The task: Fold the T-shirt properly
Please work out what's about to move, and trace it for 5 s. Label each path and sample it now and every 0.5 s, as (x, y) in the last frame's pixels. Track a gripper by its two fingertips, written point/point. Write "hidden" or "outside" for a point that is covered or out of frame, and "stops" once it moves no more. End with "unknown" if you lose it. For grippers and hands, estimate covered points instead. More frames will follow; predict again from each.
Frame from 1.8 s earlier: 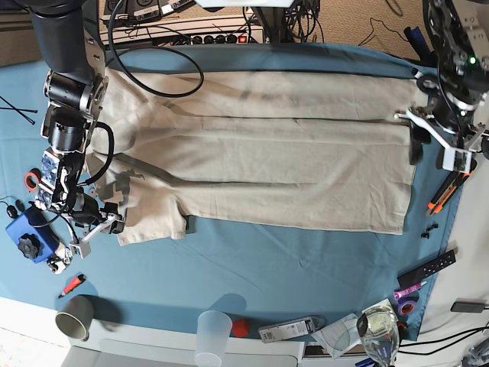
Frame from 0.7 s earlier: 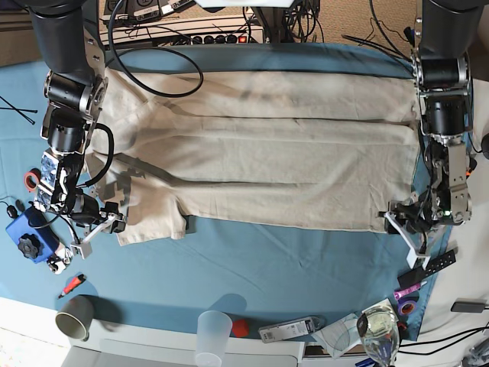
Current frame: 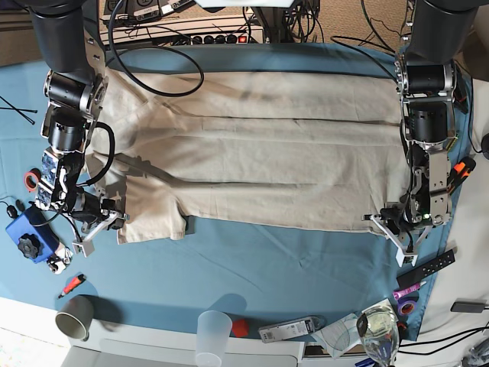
beige T-shirt: (255, 150) (254, 150) (252, 150) (245, 149) (243, 141) (241, 134) (239, 126) (237, 119) (237, 115) stops
robot's left gripper: (385, 225)/(383, 225) (385, 221)/(384, 221) (382, 225)/(381, 225) (392, 225)/(391, 226) (392, 198)/(390, 198) (403, 189)/(402, 189) (420, 175)/(418, 175) (416, 152)/(415, 152) (415, 145)/(414, 144) (412, 128)/(410, 127) (418, 133)/(417, 133)
robot's right gripper: (125, 211)/(124, 210) (114, 212)/(113, 212) (116, 227)/(115, 227) (101, 231)/(100, 231) (91, 210)/(90, 210) (91, 199)/(90, 199) (94, 199)/(93, 199) (100, 167)/(99, 167) (81, 137)/(80, 138) (85, 116)/(84, 116) (90, 95)/(89, 95)

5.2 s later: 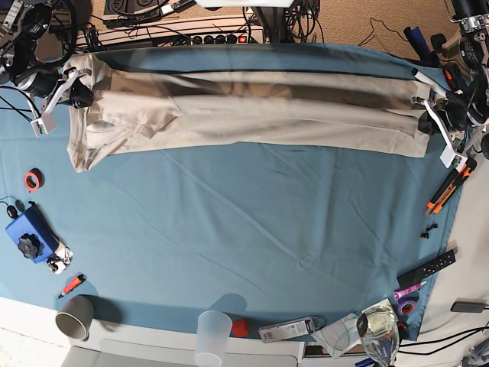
beige T-shirt: (235, 112) (235, 112) (235, 112) (235, 112) (235, 112) (235, 112) (234, 112) (230, 113) (214, 114) (191, 114) (178, 114)
robot's left gripper: (422, 132)/(421, 132) (427, 129)/(412, 125) (419, 123)/(402, 122) (415, 123)/(403, 123) (415, 123)/(403, 122) (409, 123)/(401, 122) (404, 121)/(402, 121) (403, 143)/(401, 142) (340, 147)/(338, 145) (224, 134)/(222, 132) (180, 124)/(178, 122)
robot's right gripper: (91, 95)/(90, 96) (98, 95)/(89, 98) (67, 102)/(57, 104) (62, 102)/(53, 104) (69, 98)/(60, 99) (70, 94)/(61, 95) (77, 91)/(67, 91) stops

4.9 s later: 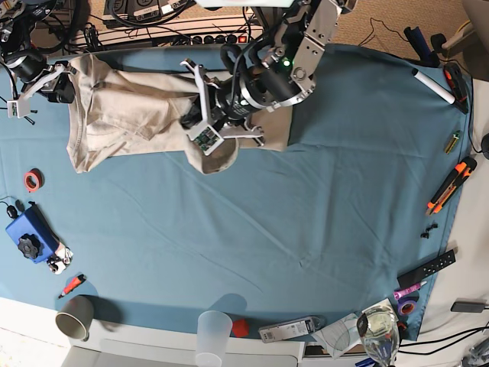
robot's left gripper: (185, 127)/(183, 125) (180, 142)/(162, 123) (232, 132)/(231, 132) (202, 107)/(202, 107) (162, 76)/(162, 75) (191, 120)/(191, 119) (174, 88)/(174, 87) (185, 93)/(185, 92) (176, 106)/(175, 105) (178, 108)/(177, 108) (204, 126)/(203, 125)
robot's right gripper: (75, 92)/(65, 93) (73, 97)/(64, 97) (73, 97)/(64, 97) (73, 97)/(63, 97) (72, 100)/(63, 100) (71, 102)/(61, 102) (71, 102)/(61, 102) (72, 105)/(63, 105) (70, 109)/(61, 109) (60, 107)/(40, 108) (62, 104)/(45, 101)

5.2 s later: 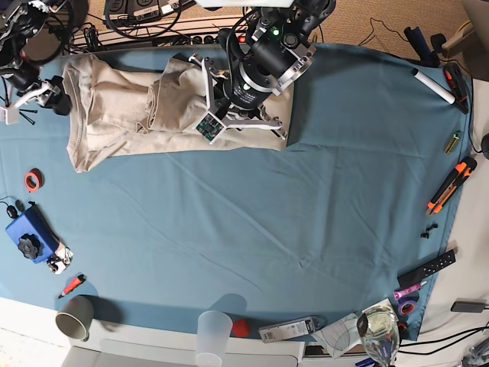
beige T-shirt: (176, 109) (178, 109) (173, 116) (147, 135) (146, 141) (161, 136) (175, 133) (180, 132) (181, 129) (183, 126) (183, 124)
robot's left gripper: (207, 127)/(206, 126) (207, 127)/(207, 126) (249, 132)/(248, 132) (310, 147)/(309, 147) (320, 148)/(319, 148) (321, 140)/(320, 140) (327, 143)/(326, 142) (326, 141)/(326, 141) stops
robot's right gripper: (72, 105)/(58, 101) (113, 111)/(102, 109) (108, 124)/(107, 124) (68, 176)/(66, 175) (103, 169)/(102, 169) (114, 154)/(112, 155) (171, 140)/(170, 141) (185, 137)/(181, 140) (175, 134)/(170, 140) (153, 142)/(147, 147) (176, 102)/(170, 105)

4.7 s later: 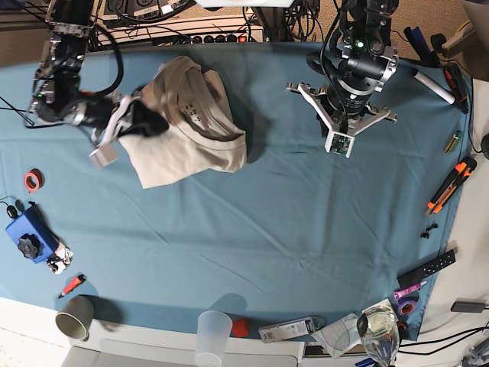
robot's left gripper: (325, 139)/(325, 139) (325, 138)/(324, 138) (324, 138)/(323, 138) (324, 137)/(324, 137) (300, 126)/(299, 126) (322, 111)/(321, 110) (339, 70)/(339, 70) (381, 42)/(381, 42) (387, 6)/(386, 6) outside (349, 9)/(348, 9)
robot's right gripper: (167, 117)/(162, 121) (171, 117)/(166, 121) (179, 133)/(174, 136) (158, 150)/(152, 154) (106, 154)/(100, 155) (88, 116)/(84, 116) (95, 69)/(95, 69) (113, 25)/(112, 25) outside outside (167, 22)/(167, 22)

